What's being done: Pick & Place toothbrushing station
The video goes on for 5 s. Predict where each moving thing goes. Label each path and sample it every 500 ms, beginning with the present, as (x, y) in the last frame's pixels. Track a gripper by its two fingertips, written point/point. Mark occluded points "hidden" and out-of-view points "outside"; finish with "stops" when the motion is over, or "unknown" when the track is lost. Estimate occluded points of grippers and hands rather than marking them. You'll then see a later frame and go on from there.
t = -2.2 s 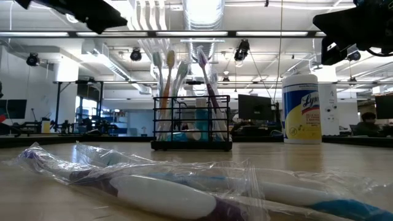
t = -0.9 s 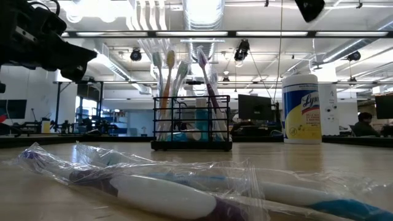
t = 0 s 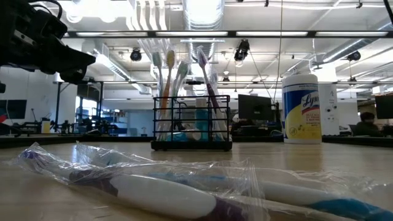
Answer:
wrapped blue and white toothbrush: (232, 184) (232, 184) (232, 184) (236, 182) (267, 171) (266, 169) (266, 169) hidden hidden hidden hidden
robot's right gripper: outside (139, 30)/(149, 45) (143, 110)/(168, 126) (161, 177)/(184, 176) (204, 145)/(217, 143) (196, 136)/(212, 141) (194, 151)/(227, 157) (222, 201)/(245, 193) (247, 196)/(248, 194) outside outside

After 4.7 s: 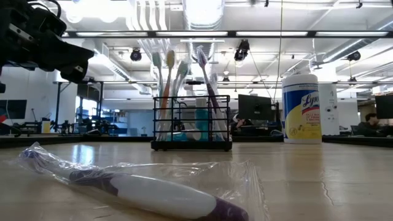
wrapped blue and white toothbrush: hidden hidden (330, 7) (331, 16) (317, 17) (282, 15) (249, 32) (217, 49) (212, 74) (210, 93) (210, 98)
robot's right gripper: outside outside outside outside outside outside outside (218, 37)/(218, 37) (214, 64)/(214, 64) (212, 87)/(212, 87) (213, 81)/(213, 82)

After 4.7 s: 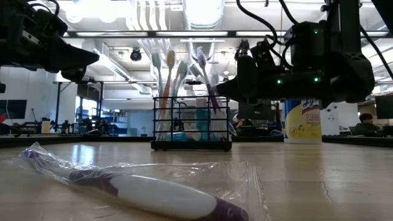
wrapped blue and white toothbrush: (209, 100) (210, 96) (210, 94) (210, 94) (210, 94) (211, 96) (212, 98) (213, 99) (215, 99) (218, 100) (220, 100)
robot's right gripper: (212, 90)/(212, 90) (213, 84)/(214, 86) (214, 67)/(221, 73) (214, 49)/(221, 54) (198, 41)/(206, 45) (193, 54)/(200, 57) (193, 51)/(193, 51) (203, 53)/(203, 53) (215, 64)/(215, 64) (216, 67)/(217, 67) (220, 53)/(227, 57)

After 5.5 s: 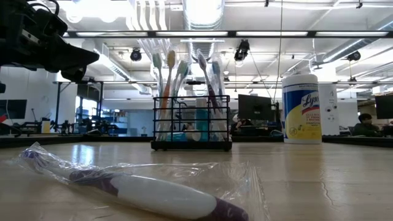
robot's right gripper: outside outside outside outside (316, 28)/(316, 28) (319, 40)/(319, 40) (319, 45)/(319, 45) (318, 47)/(318, 47) (311, 11)/(310, 11) outside outside

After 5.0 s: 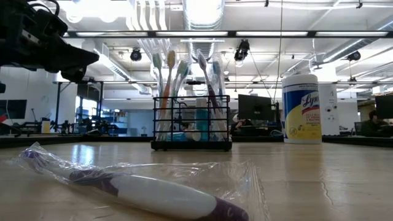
wrapped purple and white toothbrush: (139, 187) (139, 187) (139, 187) (139, 187) (144, 185) (167, 177) (175, 172) (141, 97) hidden hidden hidden
robot's right gripper: outside outside (86, 77)/(104, 88) (82, 107)/(125, 124) (88, 188)/(132, 184) outside/(190, 204) (188, 216)/(194, 206) (152, 135)/(153, 135) outside outside outside

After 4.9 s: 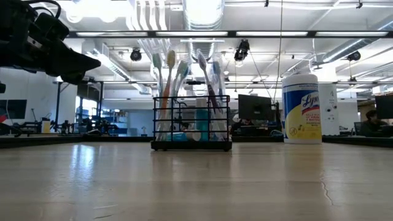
wrapped purple and white toothbrush: hidden hidden (332, 6) (337, 10) (334, 15) (324, 26) (322, 37) (312, 18) (278, 6) (238, 7) (199, 9)
robot's left gripper: (97, 67)/(96, 67) (99, 65)/(99, 65) (100, 66)/(100, 65) (100, 67)/(99, 67) (100, 67)/(100, 66) (100, 66)/(100, 66) (100, 66)/(100, 66) (103, 42)/(102, 42) (116, 22)/(115, 22) (142, 2)/outside (169, 3)/outside
robot's right gripper: outside outside outside outside (327, 12)/(326, 13) (319, 22)/(319, 22) (319, 36)/(318, 37) (313, 15)/(313, 16) outside outside outside

